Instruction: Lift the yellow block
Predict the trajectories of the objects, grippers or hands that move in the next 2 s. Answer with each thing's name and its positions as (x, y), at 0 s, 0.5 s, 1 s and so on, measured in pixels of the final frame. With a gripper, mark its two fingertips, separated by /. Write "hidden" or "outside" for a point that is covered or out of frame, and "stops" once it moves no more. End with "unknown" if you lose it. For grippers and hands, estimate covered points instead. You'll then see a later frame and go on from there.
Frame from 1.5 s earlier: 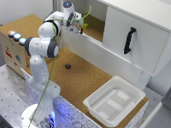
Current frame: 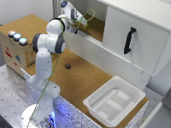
gripper: (85, 24)/(79, 20) (86, 24)/(80, 21) (84, 25)/(82, 23) (84, 24)/(82, 22) (83, 24)/(81, 23)

